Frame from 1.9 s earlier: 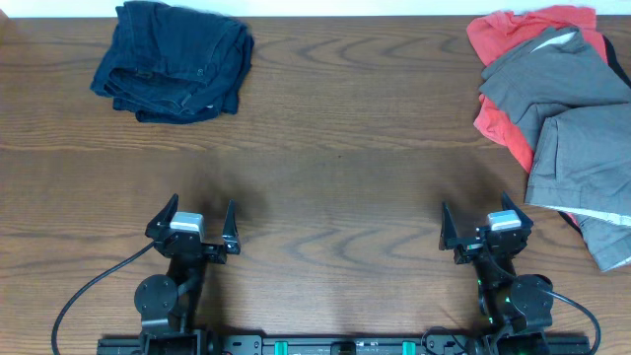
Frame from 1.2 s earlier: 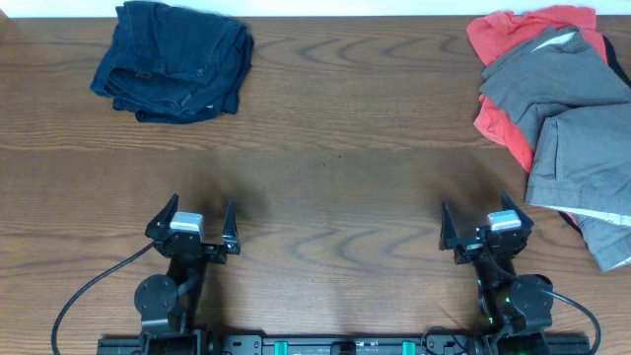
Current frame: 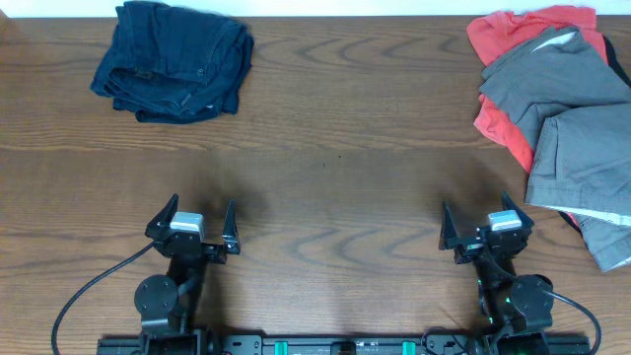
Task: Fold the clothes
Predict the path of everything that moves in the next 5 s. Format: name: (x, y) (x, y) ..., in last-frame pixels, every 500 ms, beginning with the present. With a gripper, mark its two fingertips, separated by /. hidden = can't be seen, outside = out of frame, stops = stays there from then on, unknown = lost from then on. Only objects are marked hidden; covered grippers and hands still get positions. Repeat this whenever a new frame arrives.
grey shorts: (582, 136) (582, 136) (582, 136) (582, 136) (582, 136) (579, 136) (567, 135) (505, 143) (423, 157) (392, 176) (372, 184)
robot's left gripper: (179, 196)/(232, 202) (178, 191)/(232, 199) (178, 159)/(229, 164) (186, 150)/(233, 151) (198, 135)/(242, 137) (197, 131)/(242, 134) (197, 130)/(242, 133) (197, 129)/(242, 132) (194, 128)/(240, 131) (191, 125)/(237, 128) (190, 117)/(236, 120)
robot's right gripper: (444, 203)/(498, 193) (444, 198)/(501, 185) (449, 169)/(508, 153) (416, 147)/(462, 130) (498, 133)/(550, 143) (538, 144)/(572, 154) (534, 138)/(534, 138) (389, 124)/(389, 124) (298, 188)/(298, 188) (282, 221)/(282, 221) (280, 224)/(315, 189)

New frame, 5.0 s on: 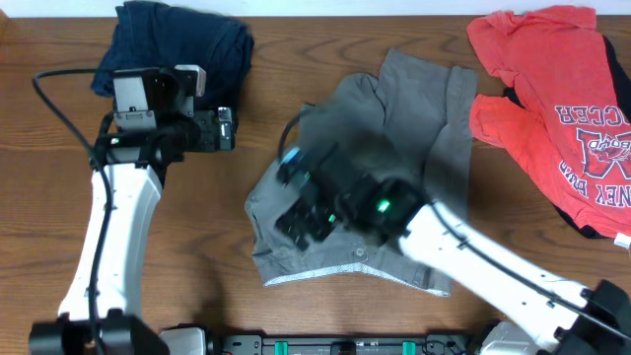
grey shorts: (372, 184) (372, 184) (372, 184) (372, 184) (372, 184) (372, 184) (372, 184) (372, 184) (372, 184) (368, 182) (351, 178)
robot's left gripper: (190, 117)/(236, 120) (225, 130)/(262, 132) (288, 141)/(321, 153) (293, 143)/(318, 155) (297, 145)/(298, 145) (281, 93)/(306, 102) (288, 104)/(312, 113) (295, 105)/(316, 114) (301, 112)/(313, 118) (283, 106)/(284, 106) (218, 88)/(219, 88)
robot's right gripper: (280, 224)/(315, 189) (359, 145)/(405, 134) (375, 133)/(422, 124) (399, 120)/(444, 116) (401, 123)/(443, 120) (400, 124)/(444, 120) (400, 123)/(446, 117) (401, 123)/(447, 116) (400, 118)/(446, 112) (401, 117)/(445, 110) (394, 124)/(435, 117)

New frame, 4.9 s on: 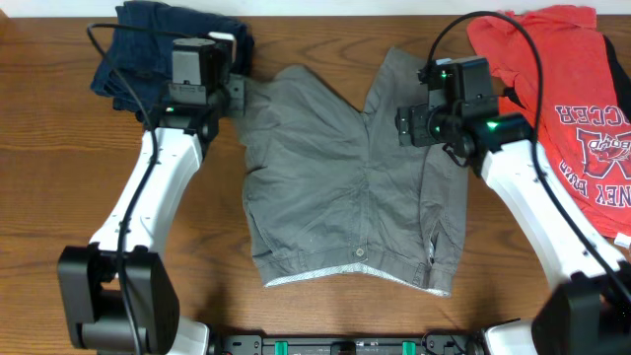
grey shorts: (356, 177) (330, 182) (310, 191) (294, 197) (294, 197) (309, 184) (332, 163) (351, 151) (359, 147) (367, 144) (369, 143)
robot's left gripper: (226, 82)/(227, 82) (172, 132)/(174, 132) (122, 186)/(123, 186) (101, 194)/(137, 174) (109, 185)/(144, 164) (112, 179)/(146, 158) (131, 159)/(167, 142) (167, 137)/(205, 128) (176, 131)/(215, 124) (163, 132)/(211, 121) (126, 141)/(173, 123)
robot's right gripper: (397, 120)/(438, 113) (389, 134)/(429, 128) (387, 130)/(423, 124) (363, 157)/(393, 146) (364, 175)/(382, 168) (396, 160)/(396, 160) (441, 108)/(441, 108) (453, 87)/(453, 87) (438, 67)/(482, 64) (407, 121)/(445, 119) (366, 188)/(411, 180)

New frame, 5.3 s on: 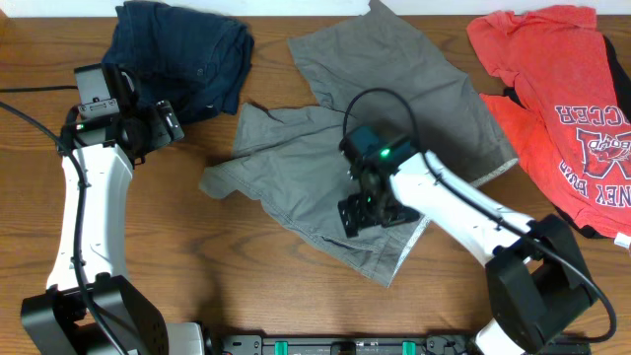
grey shorts: (369, 143) (369, 143) (370, 144) (373, 167) (375, 187) (375, 188) (375, 188) (375, 188) (375, 188) (370, 188) (338, 190)
robot's left gripper: (124, 141)/(171, 123) (124, 143)/(171, 125) (128, 150)/(175, 132) (146, 148)/(193, 132) (164, 143)/(211, 131) (244, 86)/(287, 93) (261, 106)/(300, 107) (265, 111)/(291, 105) (273, 105)/(291, 104) (278, 106)/(279, 106) (224, 129)/(225, 129)
robot's right gripper: (350, 233)/(392, 224) (362, 276)/(395, 270) (382, 275)/(382, 275) (436, 270)/(436, 270) (421, 252)/(465, 259) (411, 198)/(450, 203) (412, 183)/(450, 188) (414, 179)/(451, 183) (416, 177)/(453, 181) (416, 176)/(453, 180) (408, 166)/(442, 169)

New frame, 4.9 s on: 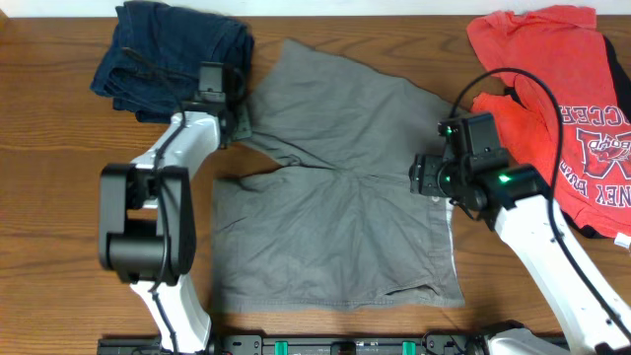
robot's left gripper: (229, 127)/(230, 127) (216, 157)/(217, 157) (198, 162)/(234, 158) (189, 147)/(235, 141) (182, 135)/(230, 127) (171, 127)/(225, 121) (159, 206)/(207, 178) (168, 266)/(203, 226) (193, 300)/(218, 255) (206, 313)/(230, 269) (211, 323)/(234, 279)
robot's right gripper: (411, 170)/(445, 174) (416, 132)/(444, 133) (439, 116)/(457, 119) (441, 101)/(460, 103) (444, 82)/(472, 83) (439, 71)/(487, 71) (467, 151)/(524, 172) (440, 193)/(486, 217) (431, 200)/(475, 223) (430, 204)/(473, 226) (429, 199)/(471, 221)

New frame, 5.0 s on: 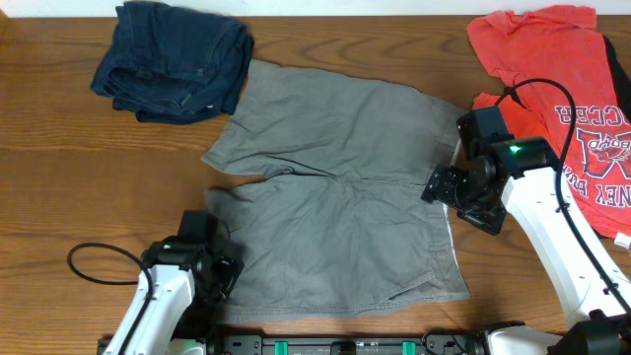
grey shorts: (333, 195) (334, 195) (334, 195) (334, 195) (335, 196) (337, 189) (345, 157) (355, 154) (354, 174) (358, 180) (365, 177)
robot's left gripper: (211, 323)/(234, 279) (231, 288)/(232, 287) (231, 287)/(232, 286) (231, 287)/(232, 286) (231, 287)/(232, 286) (231, 284)/(232, 283) (230, 183)/(231, 182) (213, 160)/(214, 160) (216, 174)/(217, 173) (250, 133)/(252, 132) (286, 118)/(287, 117)
robot's right gripper: (429, 199)/(471, 221) (429, 204)/(470, 226) (429, 261)/(463, 286) (418, 277)/(445, 299) (420, 286)/(438, 301) (424, 291)/(424, 291) (462, 214)/(462, 214) (492, 192)/(492, 192) (498, 206)/(498, 206) (488, 174)/(488, 174) (498, 166)/(498, 166)

